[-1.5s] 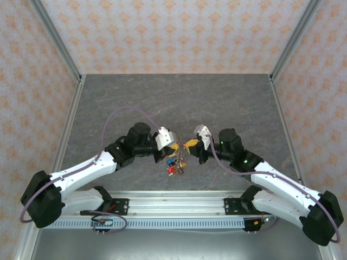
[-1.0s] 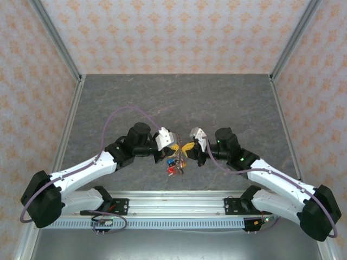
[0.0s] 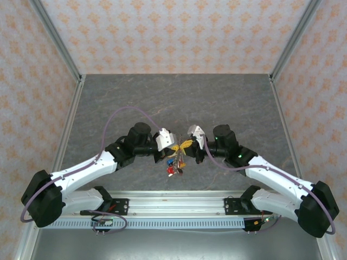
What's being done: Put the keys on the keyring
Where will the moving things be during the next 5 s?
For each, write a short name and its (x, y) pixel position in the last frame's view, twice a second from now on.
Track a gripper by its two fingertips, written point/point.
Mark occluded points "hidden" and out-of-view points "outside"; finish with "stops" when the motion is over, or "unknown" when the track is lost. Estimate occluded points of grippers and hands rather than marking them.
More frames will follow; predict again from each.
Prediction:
robot's right gripper: (181, 147)/(181, 147) (181, 145)/(181, 145) (180, 145)/(180, 145) (182, 143)/(182, 143) (187, 146)/(189, 144) (182, 149)/(185, 146) (182, 147)/(182, 147) (188, 148)/(189, 147) (183, 150)/(185, 145) (180, 151)/(181, 146) (180, 151)/(182, 146)

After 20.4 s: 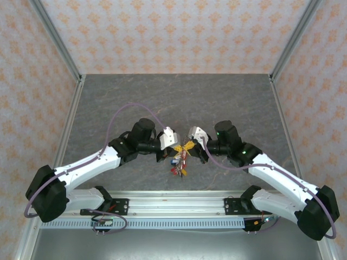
robot's right gripper: (185, 148)/(185, 148) (185, 148)/(185, 148) (185, 149)/(185, 149) (184, 150)/(184, 150) (185, 150)/(185, 148) (184, 148)/(184, 148) (184, 146)/(184, 146) (184, 146)/(184, 146) (184, 146)/(187, 143) (190, 148)/(192, 144) (187, 147)/(188, 144)

